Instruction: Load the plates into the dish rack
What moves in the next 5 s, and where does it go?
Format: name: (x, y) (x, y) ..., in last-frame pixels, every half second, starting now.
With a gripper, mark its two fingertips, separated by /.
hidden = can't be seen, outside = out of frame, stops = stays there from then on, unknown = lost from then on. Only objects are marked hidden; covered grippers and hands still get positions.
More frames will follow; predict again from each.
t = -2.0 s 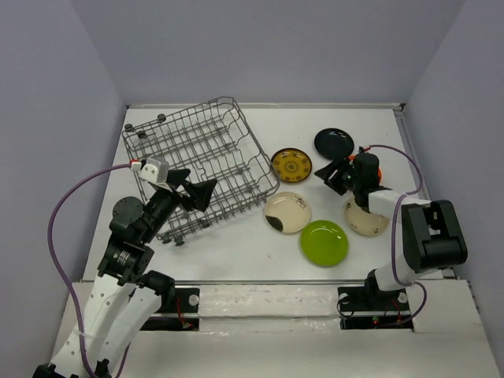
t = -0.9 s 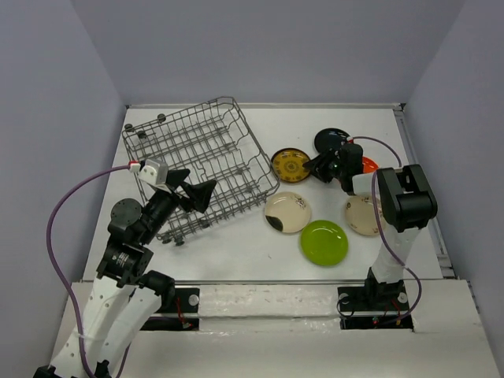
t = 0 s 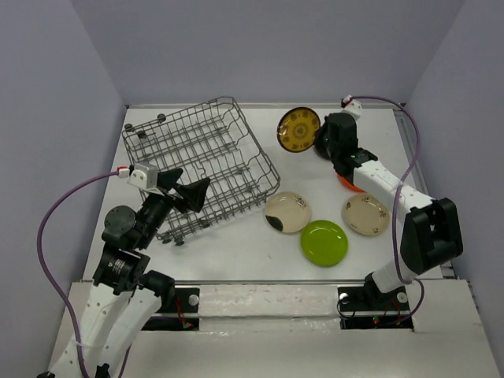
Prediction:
yellow patterned plate: (299, 129) (253, 133) (231, 134) (232, 142) stops
left gripper: (183, 169)/(210, 178) (173, 171)/(202, 177) (165, 174)/(194, 177) (161, 175)/(191, 177) (162, 175)/(192, 177) (166, 174)/(195, 177) (169, 174)/(198, 178) stops
right gripper: (317, 132)/(318, 136) (259, 136)/(262, 136) (232, 139)/(236, 137) (232, 146)/(236, 144) (231, 146)/(240, 143) (230, 137)/(259, 119) (305, 183)/(314, 189) (306, 197)/(317, 204) (302, 205)/(313, 210) (304, 208)/(309, 210) (309, 202)/(311, 205)

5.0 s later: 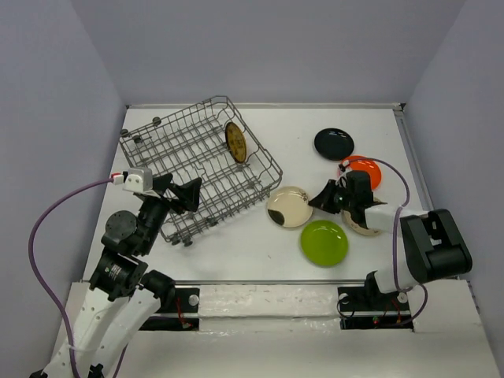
cream plate with dark patch: (290, 206) (313, 183) (256, 132) hidden hidden hidden (219, 149) stops
left gripper: (172, 174)/(201, 178) (172, 174)/(201, 178) (161, 174)/(191, 174) (153, 177)/(184, 174) (153, 178)/(184, 175) (153, 178)/(184, 175) (153, 178)/(184, 175) (155, 177)/(186, 174) (156, 176)/(187, 174) (154, 177)/(184, 176) (153, 179)/(182, 178)
right gripper: (309, 202)/(311, 205) (332, 182)/(335, 186) (274, 131)/(276, 135) (224, 131)/(228, 129) (221, 138)/(224, 137) (217, 147)/(221, 146) (215, 152)/(223, 150) (223, 149)/(236, 148) (279, 166)/(284, 184) (326, 223)/(340, 230) (327, 232)/(344, 241)

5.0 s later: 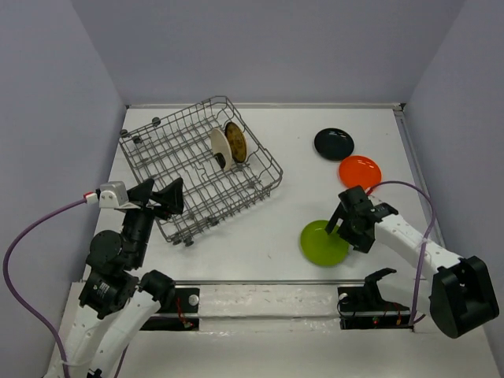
green plate: (324, 243) (306, 237) (291, 233) (290, 202) (246, 152) (209, 135) hidden (213, 148) (213, 154) stops
left gripper: (153, 179)/(182, 178) (153, 179)/(182, 178) (155, 177)/(185, 176) (156, 176)/(187, 175) (151, 177)/(178, 172) (143, 178)/(165, 170) (138, 179)/(161, 171) (138, 179)/(161, 171) (139, 179)/(161, 171) (143, 177)/(165, 170) (146, 176)/(168, 169)
right gripper: (327, 232)/(344, 241) (313, 229)/(329, 240) (308, 233)/(313, 236) (310, 204)/(313, 207) (261, 156)/(265, 158) (214, 141)/(218, 140) (209, 144)/(213, 143) (209, 155)/(214, 154) (209, 161)/(214, 159) (206, 158)/(220, 151) (238, 135)/(245, 148)

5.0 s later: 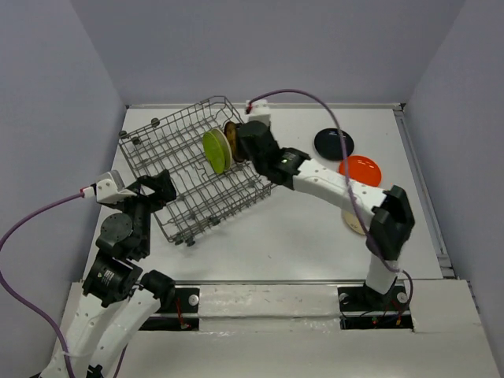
black plate: (334, 144) (334, 144) (334, 144) (334, 144) (333, 140) (278, 98) hidden (197, 152) (197, 155) stops
left gripper: (146, 176)/(168, 169) (150, 175)/(174, 169) (151, 175)/(176, 169) (151, 175)/(177, 169) (151, 175)/(177, 168) (149, 174)/(175, 166) (140, 177)/(163, 168) (128, 180)/(150, 170) stops
right gripper: (238, 135)/(245, 148) (337, 135)/(348, 145) (357, 135)/(365, 142) (349, 139)/(355, 146) (350, 140)/(353, 144) (298, 102)/(300, 106) (219, 129)/(222, 129) (199, 152)/(203, 150) (197, 161)/(201, 159) (197, 164)/(201, 162) (193, 163)/(208, 157)

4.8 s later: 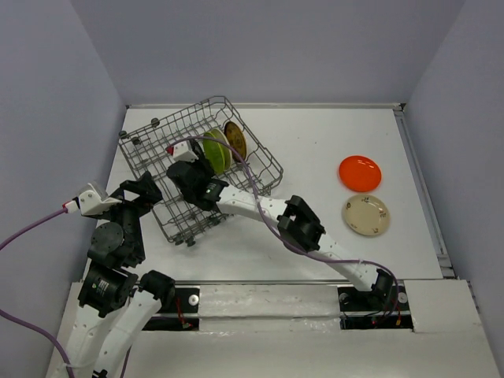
orange plate: (360, 173) (360, 173) (360, 173) (360, 173) (358, 170) (336, 133) (245, 115) (188, 142) (186, 154) (186, 158) (186, 162)
left gripper: (126, 181)/(147, 171) (126, 181)/(148, 171) (131, 181)/(157, 170) (136, 180)/(165, 170) (138, 180)/(167, 171) (138, 180)/(167, 171) (120, 188)/(148, 173) (106, 195)/(131, 177) stops
right gripper: (192, 165)/(206, 160) (194, 159)/(212, 152) (295, 158)/(309, 162) (372, 167)/(380, 178) (371, 178)/(376, 185) (353, 143)/(354, 148) (257, 123)/(260, 125) (190, 148)/(194, 147) (186, 160)/(190, 158) (186, 165)/(190, 163) (183, 169)/(194, 165)

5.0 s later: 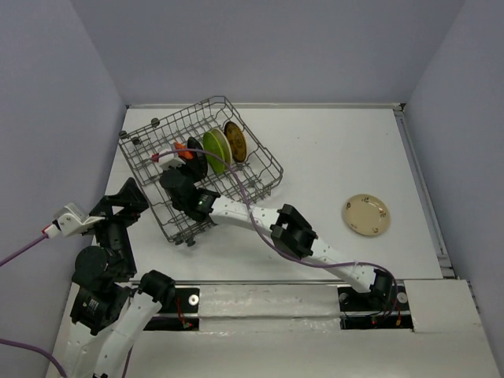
beige floral plate: (366, 215) (366, 215) (366, 215) (366, 215) (365, 214) (365, 214) (365, 214) (346, 198) (282, 146) (211, 132) (177, 155)
left gripper: (106, 195)/(131, 178) (108, 194)/(135, 176) (111, 192)/(137, 176) (109, 195)/(133, 182) (109, 195)/(133, 182) (109, 194)/(134, 182) (111, 194)/(135, 181) (112, 193)/(137, 180) (117, 188)/(143, 174) (114, 189)/(141, 173) (106, 194)/(132, 176)
right gripper: (183, 169)/(194, 165) (178, 159)/(203, 148) (275, 125)/(269, 156) (395, 206)/(400, 224) (382, 213)/(388, 223) (377, 215)/(384, 224) (380, 211)/(390, 229) (361, 204)/(365, 210) (299, 156)/(301, 163) (222, 142)/(224, 145) (180, 162)/(183, 160)

